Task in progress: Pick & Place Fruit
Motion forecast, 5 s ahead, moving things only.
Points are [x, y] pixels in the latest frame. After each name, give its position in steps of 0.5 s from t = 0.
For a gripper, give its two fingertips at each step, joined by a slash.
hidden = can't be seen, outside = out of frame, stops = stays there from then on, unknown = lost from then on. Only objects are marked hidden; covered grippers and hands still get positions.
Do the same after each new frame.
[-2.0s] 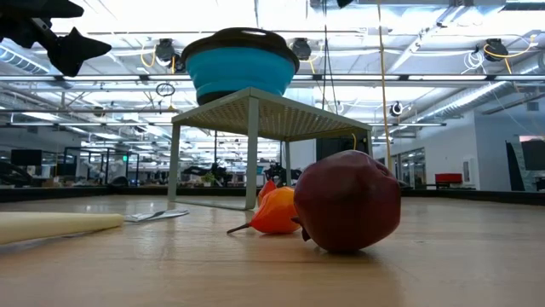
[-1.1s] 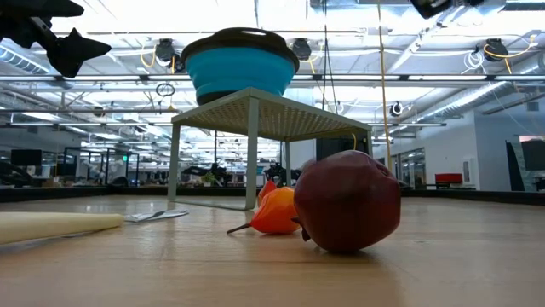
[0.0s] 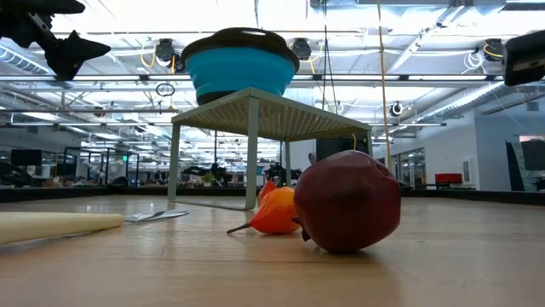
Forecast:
orange pepper-shaped fruit: hidden hidden hidden hidden hidden hidden hidden hidden [471, 111] [372, 31] hidden
left gripper: [84, 8]/[111, 48] [84, 7]/[111, 48] [84, 7]/[111, 48] [84, 8]/[111, 48] [84, 8]/[111, 48] [84, 9]/[111, 48] [84, 9]/[111, 48] [85, 6]/[111, 47] [87, 1]/[113, 35] [92, 0]/[116, 7] outside
right gripper: outside outside outside outside outside outside outside outside [452, 110]/[490, 108] [368, 37]/[378, 17] outside

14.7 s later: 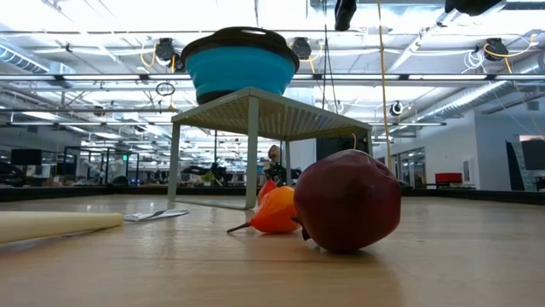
orange pepper-shaped fruit: hidden hidden hidden hidden [255, 0] [246, 26] hidden hidden hidden hidden hidden
left gripper: outside outside outside outside outside [251, 13]/[248, 16] [242, 41]/[238, 44] [237, 62]/[234, 65] [239, 68]/[236, 72] [241, 62]/[234, 74] [241, 44]/[233, 61]

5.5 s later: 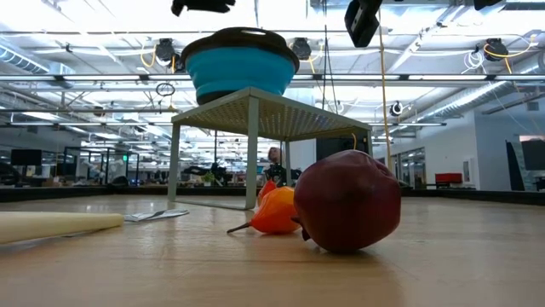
left gripper: [234, 1]/[228, 10] outside outside outside outside outside outside [136, 0]/[132, 3] [123, 16]/[120, 19] [111, 41]/[107, 45] [106, 52]/[102, 55]

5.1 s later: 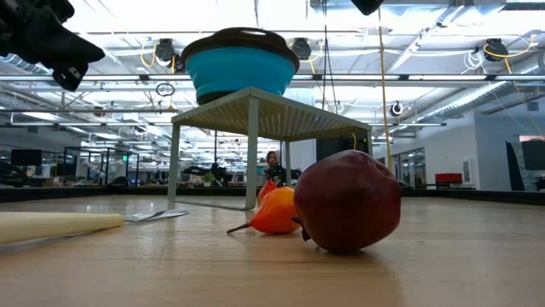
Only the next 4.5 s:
right gripper: outside outside outside [339, 32]/[319, 0] [338, 30]/[317, 0] [324, 34]/[298, 0] [335, 89]/[301, 0] [344, 119]/[311, 54] [352, 150]/[321, 109] [354, 165]/[336, 142]

